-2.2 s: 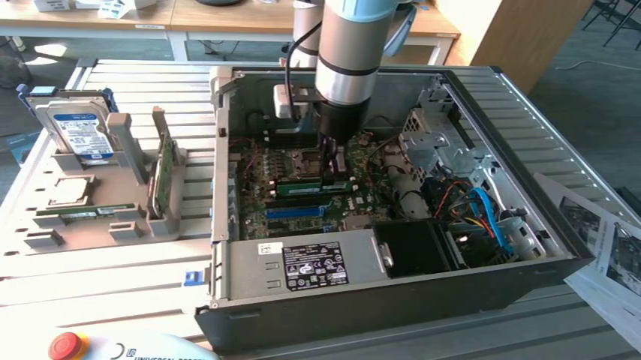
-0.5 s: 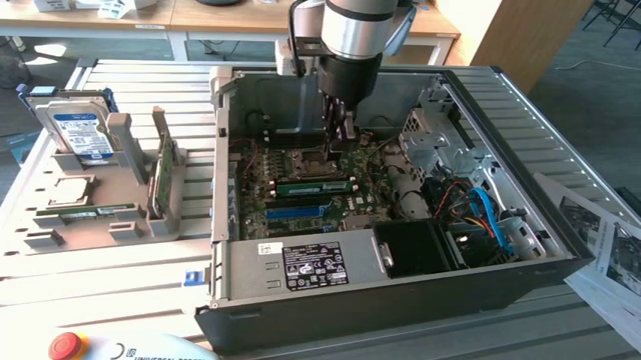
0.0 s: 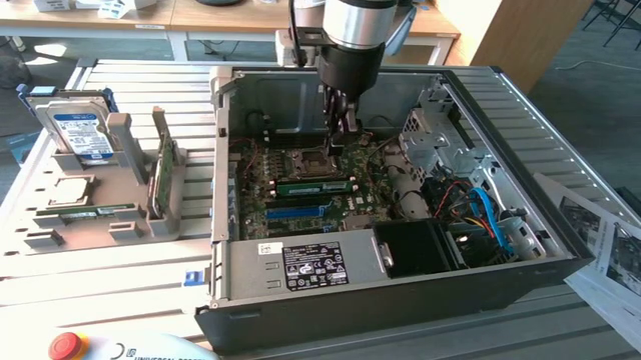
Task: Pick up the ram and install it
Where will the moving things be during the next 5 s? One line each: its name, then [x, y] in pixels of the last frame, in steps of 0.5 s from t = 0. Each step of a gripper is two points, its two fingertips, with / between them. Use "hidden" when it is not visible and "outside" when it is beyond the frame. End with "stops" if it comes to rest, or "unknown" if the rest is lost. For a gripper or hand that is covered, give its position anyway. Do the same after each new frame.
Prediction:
gripper: [331, 146]/[333, 152] [333, 140]/[335, 147] [334, 136]/[336, 143] stops

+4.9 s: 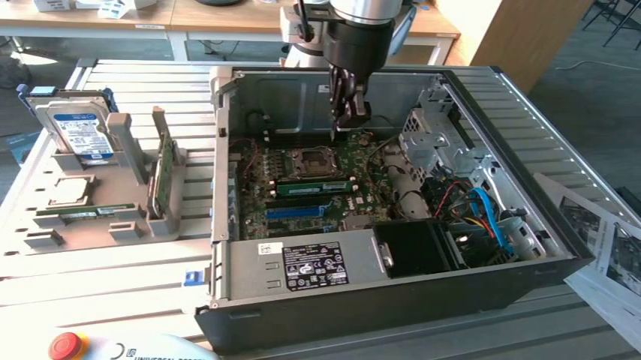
gripper: [338, 139]/[338, 139] [343, 139]/[343, 139] [350, 138]/[350, 139] [356, 138]/[356, 138] [362, 138]/[362, 138] [368, 138]/[368, 138] [370, 137]/[370, 138] [370, 138]/[370, 138] [369, 140]/[370, 140] [369, 143]/[369, 143] [369, 146]/[369, 146]

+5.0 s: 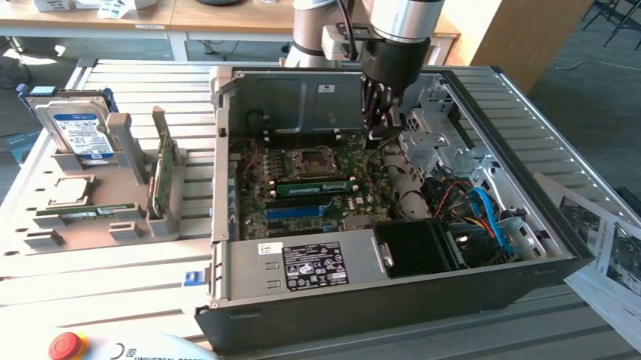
gripper: [369, 146]/[369, 146] [368, 149]/[368, 149] [368, 152]/[368, 153] [367, 157]/[367, 157] [366, 160]/[366, 161] [365, 163]/[365, 163] [365, 166]/[365, 166] [364, 167]/[364, 168] [363, 170]/[363, 170] stops

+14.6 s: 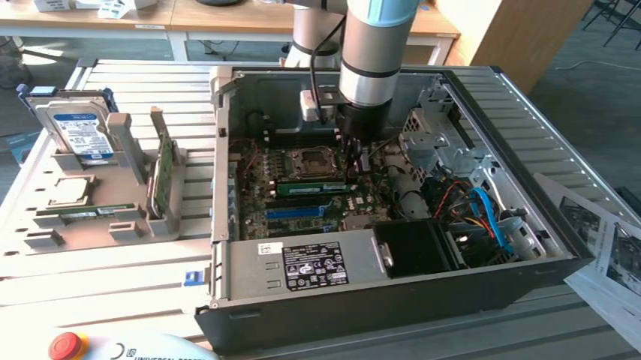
gripper: [349, 181]/[349, 181] [349, 181]/[349, 181] [349, 180]/[349, 180] [349, 178]/[349, 178] [349, 177]/[349, 177] [350, 175]/[350, 175] [350, 173]/[350, 173] [350, 173]/[350, 173] [349, 173]/[349, 173] [342, 173]/[342, 173] [337, 174]/[337, 174]

